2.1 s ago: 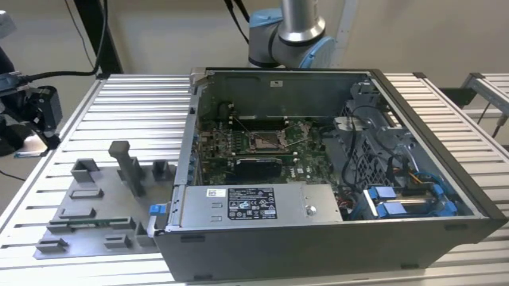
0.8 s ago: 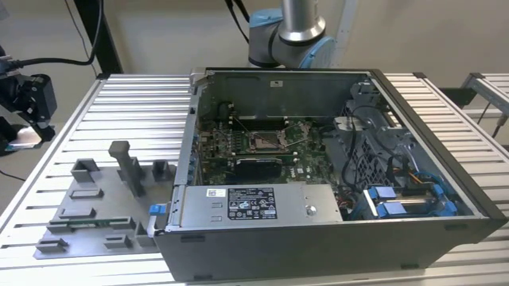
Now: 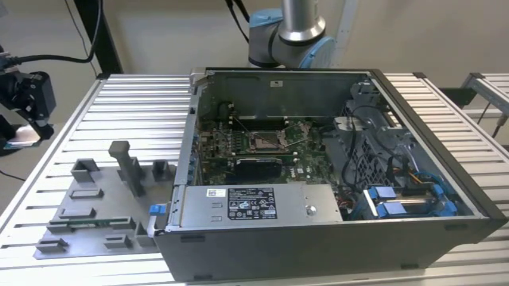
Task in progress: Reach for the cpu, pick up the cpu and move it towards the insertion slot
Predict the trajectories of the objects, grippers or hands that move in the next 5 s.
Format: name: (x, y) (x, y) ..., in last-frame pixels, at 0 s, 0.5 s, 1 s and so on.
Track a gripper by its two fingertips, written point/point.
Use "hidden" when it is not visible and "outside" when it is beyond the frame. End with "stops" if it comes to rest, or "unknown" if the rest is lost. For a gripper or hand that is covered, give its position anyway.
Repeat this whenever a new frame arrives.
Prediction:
square silver CPU chip: (24, 136) (19, 130) (14, 124) (14, 123) (14, 123) (16, 123) (22, 123) (28, 123) (35, 123) (41, 123) (47, 122)
gripper: (31, 138)/(31, 138) (26, 131)/(26, 131) (22, 126)/(22, 126) (22, 126)/(22, 126) (22, 126)/(22, 126) (24, 126)/(24, 126) (30, 126)/(30, 126) (38, 125)/(38, 125) (45, 125)/(45, 125) (50, 125)/(50, 125) (57, 125)/(57, 125)

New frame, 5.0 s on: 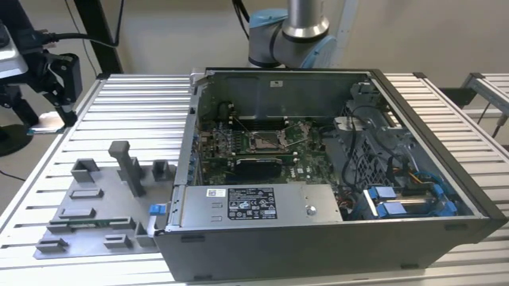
square silver CPU chip: (47, 122) (57, 122) (67, 122) (77, 121) (88, 121) (98, 121) (108, 120) (118, 120) (128, 120) (137, 119) (149, 119)
gripper: (57, 125)/(57, 125) (66, 125)/(66, 125) (75, 125)/(75, 125) (85, 125)/(85, 125) (95, 125)/(95, 125) (106, 124)/(106, 124) (117, 124)/(117, 124) (127, 124)/(127, 124) (138, 124)/(138, 124) (148, 124)/(148, 124) (159, 123)/(159, 123)

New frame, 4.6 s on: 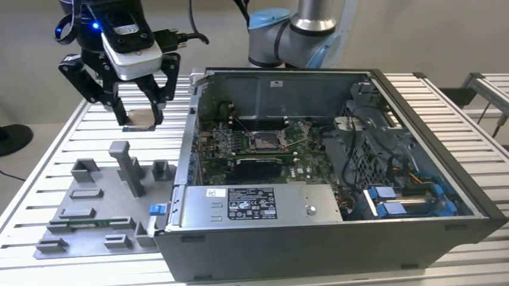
square silver CPU chip: (139, 119) (151, 119) (163, 119) (174, 119) (185, 118) (196, 118) (203, 118) (212, 117) (227, 117) (241, 117) (254, 117)
gripper: (150, 124)/(150, 124) (161, 123)/(161, 123) (171, 123)/(171, 123) (181, 123)/(181, 123) (193, 123)/(193, 123) (203, 123)/(203, 123) (208, 123)/(208, 123) (217, 122)/(217, 122) (231, 122)/(231, 122) (246, 122)/(246, 122) (260, 122)/(260, 122)

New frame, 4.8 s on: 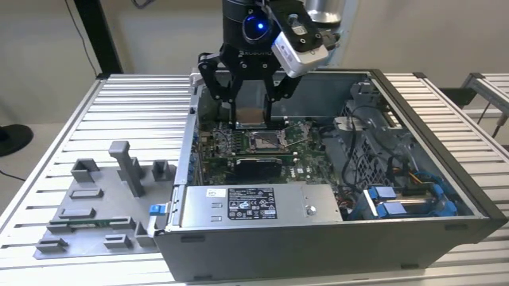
square silver CPU chip: (250, 117) (261, 116) (273, 116) (283, 116) (289, 116) (289, 116) (288, 114) (287, 109) (285, 104) (284, 99) (282, 94)
gripper: (254, 122)/(254, 122) (267, 122)/(267, 122) (278, 122)/(278, 122) (286, 122)/(286, 122) (291, 122)/(291, 122) (291, 122)/(291, 122) (291, 122)/(291, 122) (290, 118)/(290, 118) (288, 111)/(288, 111) (286, 104)/(286, 104) (284, 97)/(284, 97)

